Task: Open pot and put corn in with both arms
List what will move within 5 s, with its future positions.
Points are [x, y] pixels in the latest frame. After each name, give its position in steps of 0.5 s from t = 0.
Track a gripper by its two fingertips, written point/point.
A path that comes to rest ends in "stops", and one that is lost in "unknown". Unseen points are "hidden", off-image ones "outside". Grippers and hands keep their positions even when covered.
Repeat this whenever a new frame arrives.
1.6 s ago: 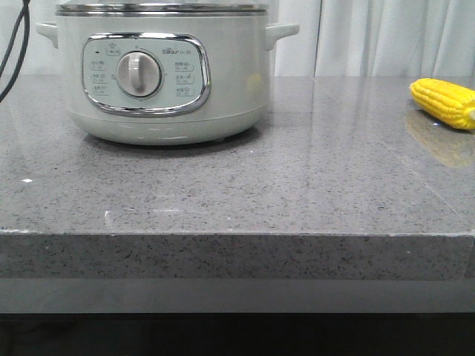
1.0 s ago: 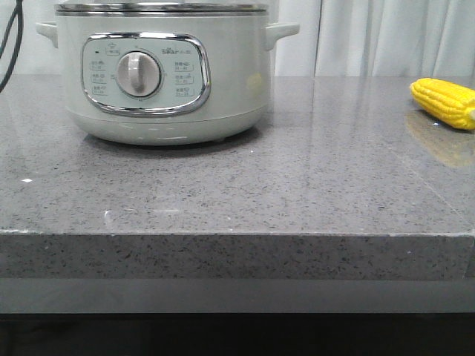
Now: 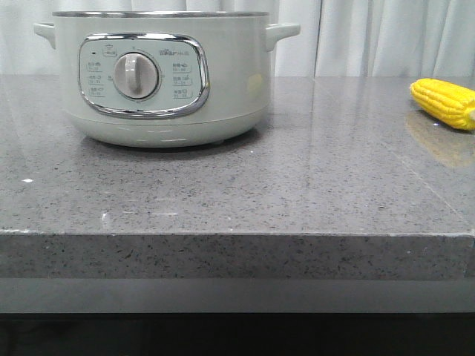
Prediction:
yellow corn cob: [446, 104] [446, 104] [446, 104] [446, 104] [446, 104] [446, 100] [450, 56] hidden hidden hidden hidden
robot's right gripper: outside outside outside outside [442, 70]/outside [439, 109]/outside [445, 80]/outside outside outside outside outside

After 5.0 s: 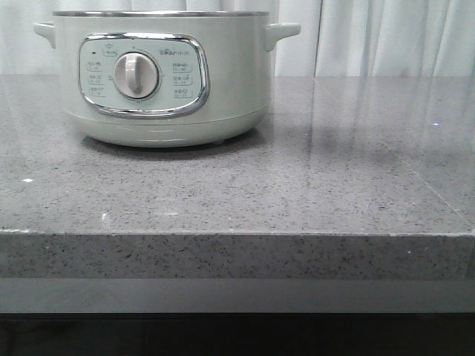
robot's right gripper: outside outside [206, 31]/[232, 32] [194, 13]/[231, 18] outside outside outside stops

